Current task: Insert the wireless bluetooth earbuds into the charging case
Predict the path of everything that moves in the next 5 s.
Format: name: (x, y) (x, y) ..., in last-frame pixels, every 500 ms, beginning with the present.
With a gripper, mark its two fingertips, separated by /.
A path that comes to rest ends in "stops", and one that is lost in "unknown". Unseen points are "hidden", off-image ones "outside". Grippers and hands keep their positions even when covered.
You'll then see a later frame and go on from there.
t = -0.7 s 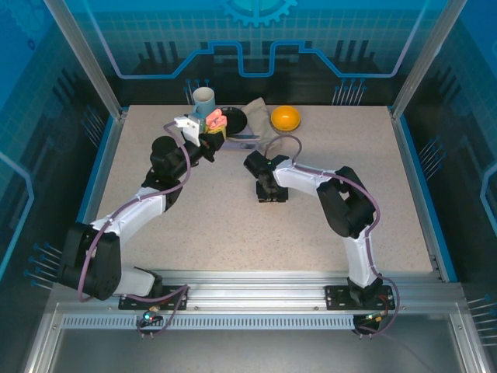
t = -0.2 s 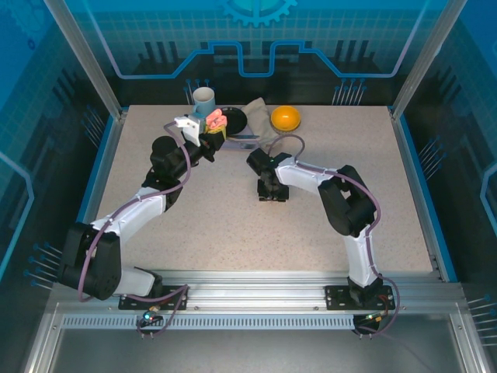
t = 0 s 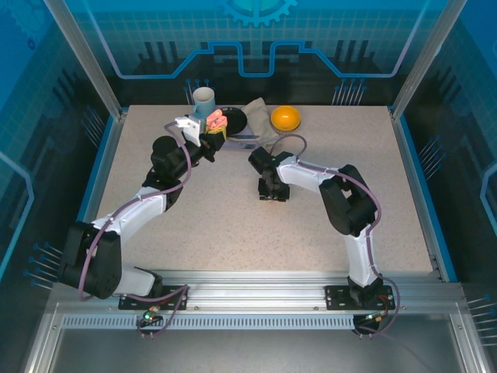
pink charging case: (216, 120) (217, 120) (217, 120) (217, 120) (217, 121) (219, 123) (234, 136) (252, 139) (259, 131) stops
pink earbud: (272, 200) (272, 200) (272, 200) (271, 200) (271, 200) hidden hidden hidden hidden (275, 112) (273, 114)
robot's left gripper: (219, 124)/(224, 127) (219, 125)/(224, 128) (220, 125)/(225, 128) (220, 125)/(225, 128) (220, 125)/(225, 128) (221, 127)/(225, 129) (238, 144)/(241, 147) (255, 143)/(257, 148) (263, 136)/(265, 141) (265, 135)/(266, 139) (265, 133)/(267, 137)
robot's right gripper: (268, 198)/(277, 199) (269, 197)/(277, 198) (269, 196)/(277, 197) (268, 197)/(277, 198) (270, 197)/(276, 198) (274, 181)/(281, 182) (286, 133)/(293, 134) (275, 118)/(283, 115) (272, 117)/(279, 113) stops

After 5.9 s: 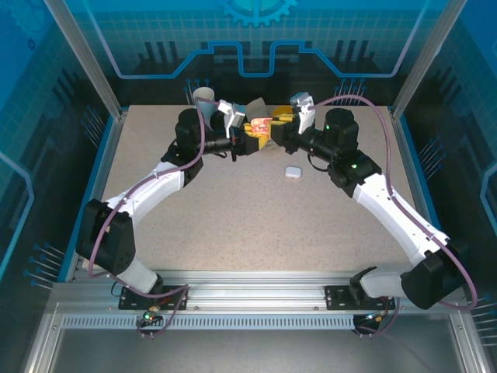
pink charging case: (261, 127) (262, 126) (262, 125) (262, 125) (262, 126) (267, 141) (266, 143) (266, 144) (262, 164) (259, 183) (258, 183)
pink earbud: (270, 119) (268, 121) (268, 121) (267, 121) (266, 124) (273, 138) hidden hidden hidden hidden hidden
robot's left gripper: (266, 133)/(267, 137) (266, 133)/(268, 137) (267, 132)/(268, 137) (267, 132)/(268, 136) (267, 132)/(268, 136) (270, 145)/(271, 150) (272, 154)/(273, 158) (270, 150)/(271, 153) (264, 174)/(267, 172) (258, 187)/(264, 184) (218, 189)/(237, 177)
robot's right gripper: (269, 123)/(274, 120) (268, 128)/(273, 124) (264, 129)/(272, 122) (262, 128)/(275, 119) (270, 116)/(287, 109) (278, 92)/(291, 94) (263, 134)/(274, 137) (274, 148)/(287, 149) (303, 177)/(317, 182) (314, 179)/(328, 186) (324, 175)/(349, 188)

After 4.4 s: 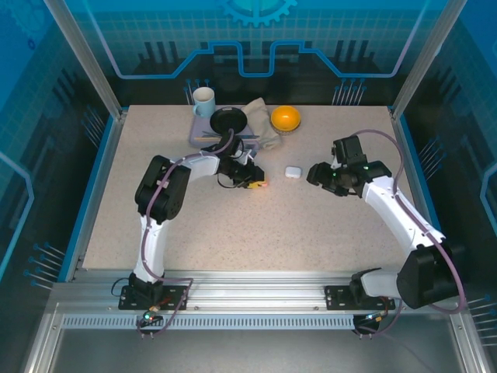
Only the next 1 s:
robot's left gripper: (261, 184)/(264, 182) (232, 189)/(250, 177) (183, 154)/(209, 152)
robot's right gripper: (312, 178)/(326, 185) (321, 175)/(343, 187) (343, 174)/(370, 187)

